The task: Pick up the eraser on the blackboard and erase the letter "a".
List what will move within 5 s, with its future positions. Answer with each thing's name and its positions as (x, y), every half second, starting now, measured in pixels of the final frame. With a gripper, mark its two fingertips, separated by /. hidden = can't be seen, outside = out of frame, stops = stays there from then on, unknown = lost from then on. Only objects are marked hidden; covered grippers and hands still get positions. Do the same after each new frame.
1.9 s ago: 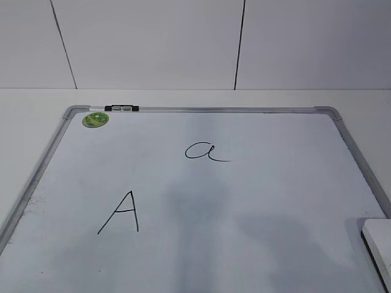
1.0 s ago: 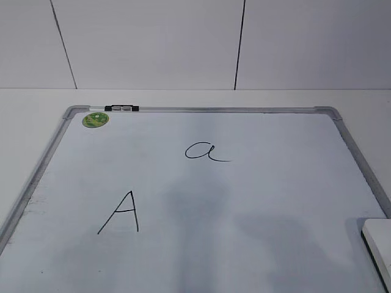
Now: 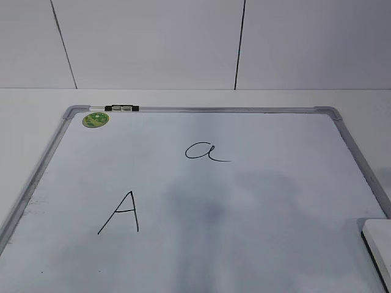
right gripper: outside outside outside outside outside outside outside outside (389, 265)/(390, 262) (384, 265)/(390, 263) (381, 272)/(390, 269)

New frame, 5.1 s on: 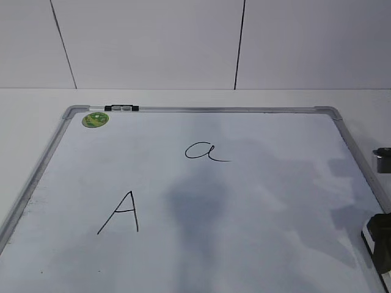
white eraser: (385, 254) (385, 254) (385, 254) (385, 254) (385, 254) (385, 250) (388, 231) (390, 209) hidden (390, 196) (390, 194)
right gripper: (381, 273)/(390, 270) (380, 276)/(390, 272) (380, 278)/(390, 275) (380, 278)/(390, 275) (380, 278)/(390, 274) (381, 275)/(390, 271) (388, 263)/(390, 258) outside outside outside outside

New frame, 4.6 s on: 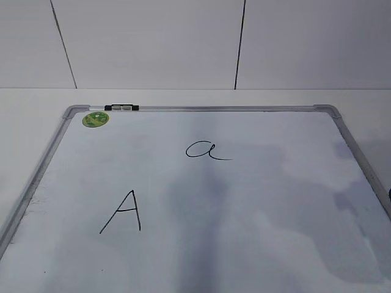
white eraser: (390, 196) (390, 194) (390, 192) (390, 192) (390, 192) (390, 192) (390, 192) (385, 190) (356, 177) (280, 148) (238, 148)
left gripper: outside outside outside (24, 162)/(1, 163) (29, 174)/(9, 175) (32, 186)/(16, 187) (32, 191)/(20, 191) stops
right gripper: outside outside outside outside outside outside outside outside (335, 184)/(378, 171) (261, 152)/(300, 141) (221, 153)/(256, 141)

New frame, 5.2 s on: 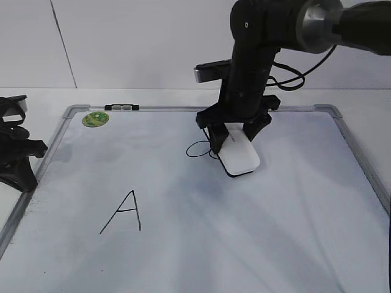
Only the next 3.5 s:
white eraser: (232, 148) (230, 150) (219, 151) (203, 157) (205, 157) (230, 146) (209, 158) (198, 158)
right gripper: (215, 153)/(249, 141) (213, 156)/(246, 143) (202, 156)/(234, 140) (186, 164)/(217, 144) (188, 164)/(219, 145) (213, 152)/(245, 136) (191, 165)/(223, 146) (180, 166)/(213, 144)

